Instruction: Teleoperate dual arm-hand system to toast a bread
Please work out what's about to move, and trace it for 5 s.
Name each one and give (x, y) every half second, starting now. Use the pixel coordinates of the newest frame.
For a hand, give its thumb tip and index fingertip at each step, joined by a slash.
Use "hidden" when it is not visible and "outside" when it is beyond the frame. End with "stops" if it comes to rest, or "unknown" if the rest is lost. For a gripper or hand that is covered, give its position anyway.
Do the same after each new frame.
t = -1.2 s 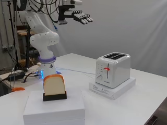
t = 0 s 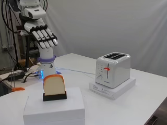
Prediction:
slice of bread: (54, 86) (70, 72) (86, 59) (112, 49) (122, 47) (120, 48) (119, 52) (119, 54) (118, 56) stops
five-fingered robot hand: (49, 43)/(57, 44) (68, 46)/(75, 45) (86, 49)/(93, 46) (110, 47)/(117, 45) (119, 45)/(127, 44) (116, 45)/(125, 46) (115, 48)/(125, 48) (117, 48)/(128, 46) (118, 47)/(132, 43) (112, 44)/(125, 44) (111, 54)/(118, 63)

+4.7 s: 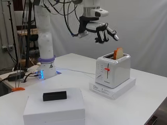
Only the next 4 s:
slice of bread: (118, 58) (118, 58) (118, 58) (118, 58) (119, 58) (119, 58) (120, 59) (119, 63) (120, 63)
red toaster lever: (107, 70) hidden (107, 70) (107, 70) (107, 70) hidden hidden (109, 77) (111, 77)
five-fingered robot hand: (106, 38)/(118, 40) (114, 64)/(119, 79) (106, 70)/(112, 84) (102, 76)/(108, 89) (103, 72)/(110, 83) (109, 70)/(115, 81) (113, 70)/(118, 82) (110, 72)/(114, 85) (116, 55)/(123, 58)

